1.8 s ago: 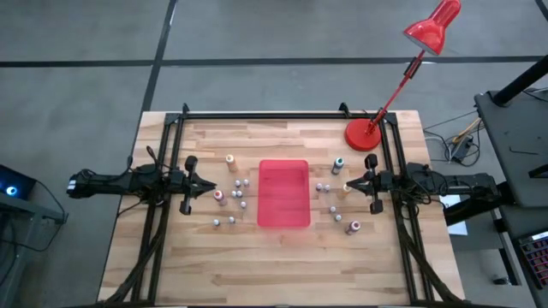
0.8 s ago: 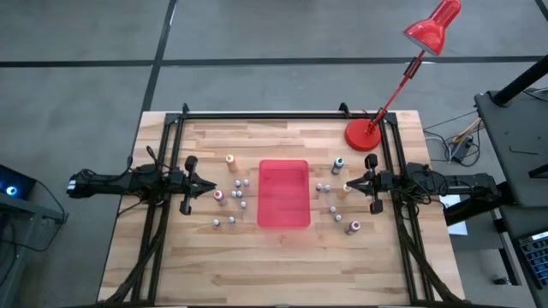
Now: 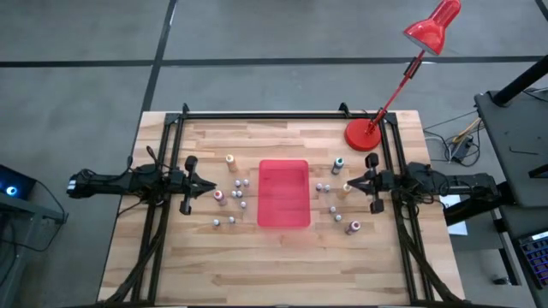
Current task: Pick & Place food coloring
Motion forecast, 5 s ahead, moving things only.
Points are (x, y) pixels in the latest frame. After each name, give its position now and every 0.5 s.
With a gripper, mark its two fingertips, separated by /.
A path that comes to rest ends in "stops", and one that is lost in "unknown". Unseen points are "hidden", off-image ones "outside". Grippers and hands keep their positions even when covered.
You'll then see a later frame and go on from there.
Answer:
robot's right gripper: (347, 183)/(347, 183) (352, 169)/(352, 169) (360, 153)/(360, 153) (354, 133)/(354, 133) (346, 113)/(346, 113) (321, 113)/(321, 113) (324, 112)/(324, 112) (332, 108)/(332, 108) (340, 126)/(340, 126) (340, 133)/(340, 133) (342, 137)/(342, 137)

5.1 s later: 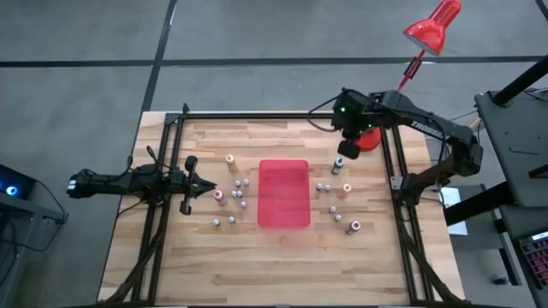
robot's right gripper: (343, 134)/(343, 134) (352, 128)/(352, 128) (353, 130)/(353, 130) (342, 146)/(345, 141) (342, 152)/(343, 143) (343, 156)/(341, 145) (344, 162)/(341, 151) (339, 166)/(337, 155) stops

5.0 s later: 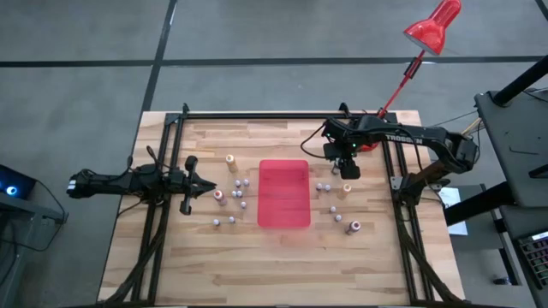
teal food coloring bottle: (337, 166) (337, 166) (337, 162) (333, 153) (319, 155) (301, 156) (295, 164) (288, 166) (284, 168) stops
robot's right gripper: (339, 167)/(337, 157) (338, 164)/(337, 160) (338, 162)/(337, 157) (335, 151)/(334, 146) (322, 152)/(321, 148) (304, 153)/(303, 148) (297, 161)/(295, 157) (290, 164)/(288, 159) (284, 167)/(283, 162) stops

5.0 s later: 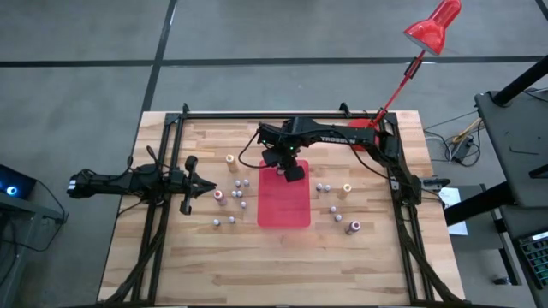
robot's right gripper: (282, 166)/(280, 162) (282, 167)/(280, 163) (282, 168)/(279, 162) (282, 166)/(278, 157) (286, 161)/(284, 152) (290, 167)/(287, 158) (298, 162)/(296, 157) (327, 165)/(327, 165) (353, 169)/(353, 169) (361, 174)/(361, 174) (353, 179)/(353, 179)

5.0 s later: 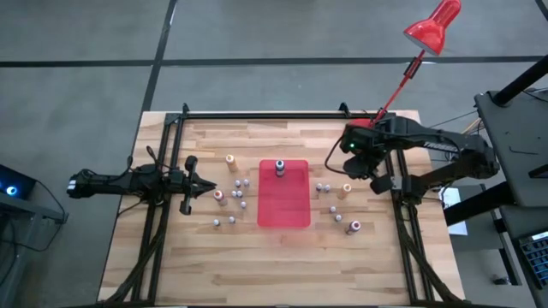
yellow food coloring bottle: (344, 192) (344, 192) (344, 192) (344, 192) (344, 192) (344, 192) (344, 192) (344, 192) (343, 183) (325, 172) (305, 169)
robot's right gripper: (353, 179)/(353, 179) (354, 182)/(349, 175) (354, 188)/(346, 178) (353, 191)/(344, 180) (353, 191)/(344, 181) (350, 194)/(342, 183) (349, 193)/(342, 185) (348, 191)/(344, 187) (345, 179)/(342, 175) (326, 170)/(324, 164) (309, 166)/(307, 160)

